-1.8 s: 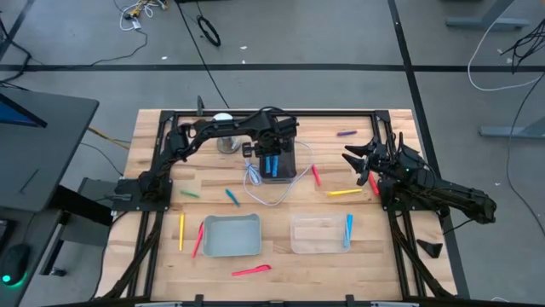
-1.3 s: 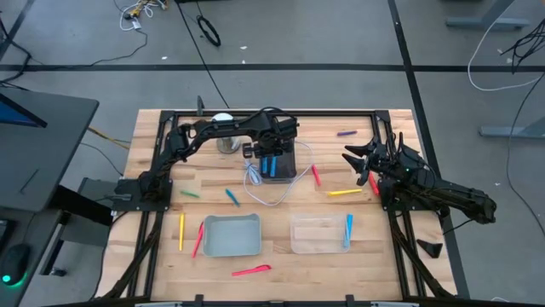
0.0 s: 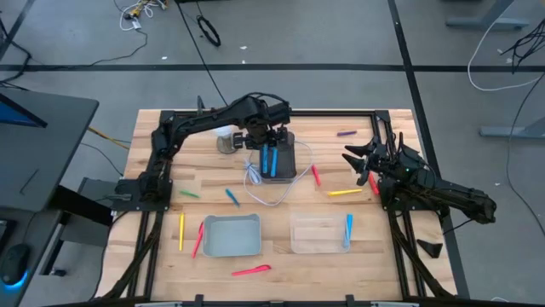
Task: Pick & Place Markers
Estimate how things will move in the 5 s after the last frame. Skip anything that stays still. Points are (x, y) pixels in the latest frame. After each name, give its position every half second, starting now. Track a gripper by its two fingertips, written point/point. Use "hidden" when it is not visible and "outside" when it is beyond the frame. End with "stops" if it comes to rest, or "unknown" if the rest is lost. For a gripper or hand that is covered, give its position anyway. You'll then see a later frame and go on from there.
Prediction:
robot's left gripper: (259, 149)/(269, 148) (251, 148)/(261, 146) (244, 150)/(254, 149) (242, 162)/(252, 160) (232, 178)/(242, 174) (225, 191)/(234, 185) (226, 191)/(234, 186) (231, 196)/(239, 191) (230, 199)/(238, 194) (234, 204)/(241, 200) (235, 203)/(241, 199)

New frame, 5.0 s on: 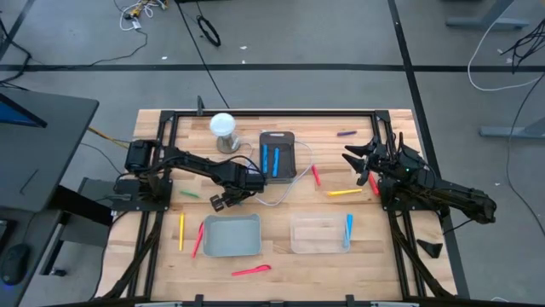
teal marker: hidden hidden hidden hidden hidden hidden (231, 200) (241, 199) (256, 200) (271, 204) (295, 204)
robot's left gripper: (235, 203)/(241, 199) (238, 201)/(239, 201) (231, 194)/(233, 193) (229, 185)/(231, 185) (228, 193)/(229, 194) (225, 201)/(225, 203) (218, 203)/(218, 204) (227, 197)/(226, 198) (247, 203)/(247, 204) (261, 207)/(261, 208) (272, 209)/(272, 211)

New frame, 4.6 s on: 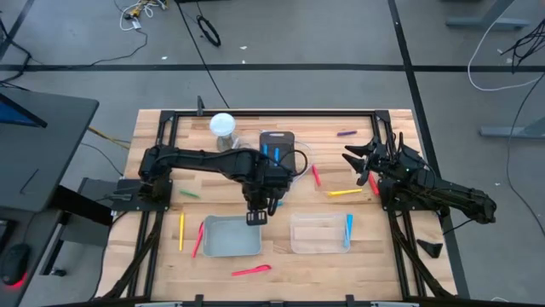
teal marker: (272, 204) (301, 204) (330, 192) (348, 178) (348, 171) (347, 165) (347, 163) (347, 163) (346, 164) (344, 163) (340, 165)
robot's left gripper: (261, 207)/(261, 209) (281, 209)/(281, 211) (336, 194)/(336, 196) (346, 186)/(346, 188) (345, 178)/(346, 180) (344, 168)/(345, 170) (344, 169)/(344, 170) (344, 169)/(344, 171) (343, 167)/(345, 173) (324, 170)/(326, 180) (307, 166)/(308, 178)
robot's right gripper: (342, 154)/(344, 147) (342, 154)/(345, 147) (342, 153)/(345, 147) (359, 147)/(357, 139) (361, 153)/(354, 142) (346, 173)/(339, 160) (346, 177)/(338, 163) (345, 175)/(339, 165) (342, 170)/(342, 169) (342, 164)/(342, 163) (335, 170)/(335, 169)

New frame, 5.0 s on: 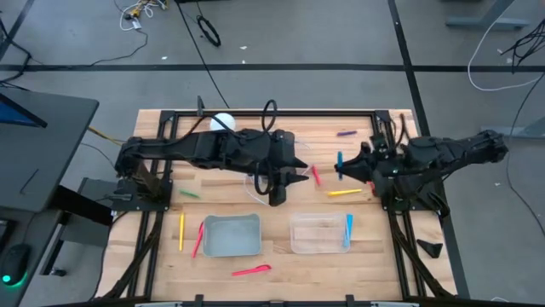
teal marker: (340, 165) (326, 192) (324, 204) (315, 219) hidden hidden hidden hidden (313, 221) stops
robot's left gripper: (307, 166)/(308, 178) (307, 181)/(306, 193) (299, 199)/(299, 210) (280, 201)/(281, 212) (266, 209)/(267, 220) (264, 213)/(265, 224) (265, 216)/(265, 227) (263, 212)/(264, 222) (259, 194)/(262, 203) (257, 189)/(261, 193) (259, 196)/(262, 198)
robot's right gripper: (335, 170)/(335, 169) (322, 197)/(322, 196) (321, 208)/(321, 207) (315, 222)/(315, 221) (316, 228)/(316, 227) (318, 229)/(318, 226) (316, 226)/(316, 220) (304, 226)/(303, 219) (292, 206)/(290, 198) (292, 194)/(290, 185) (292, 193)/(290, 184)

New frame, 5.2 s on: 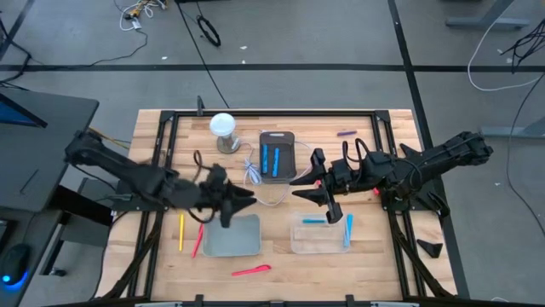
robot's left gripper: (255, 194)/(257, 200) (216, 178)/(217, 185) (192, 181)/(194, 187) (189, 175)/(187, 183) (196, 176)/(193, 183) (192, 185)/(189, 192) (198, 190)/(195, 196) (196, 192)/(193, 198) (196, 190)/(193, 196) (194, 195)/(193, 196) (202, 194)/(202, 195)

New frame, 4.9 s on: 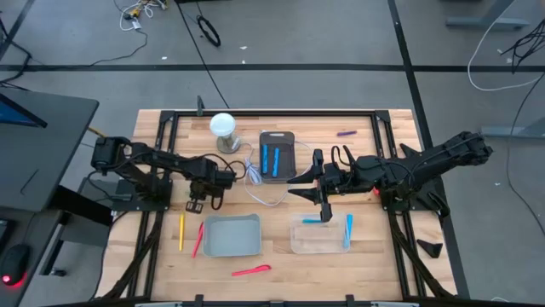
green marker: hidden hidden (223, 174) (220, 154) (214, 140) (226, 146) (254, 161) (273, 172) (282, 182) stops
robot's left gripper: (199, 194)/(199, 195) (213, 188)/(213, 189) (226, 174)/(227, 175) (222, 150)/(222, 151) (209, 130)/(209, 132) (225, 145)/(225, 147) (252, 157)/(252, 160) (278, 179)/(278, 181) (285, 184)/(285, 186) stops
robot's right gripper: (288, 191)/(287, 183) (288, 189)/(287, 181) (289, 188)/(288, 180) (290, 186)/(289, 178) (290, 185)/(289, 177) (290, 164)/(288, 162) (288, 170)/(286, 179) (286, 167)/(285, 179) (286, 170)/(285, 182) (279, 173)/(278, 186) (278, 177)/(278, 182)

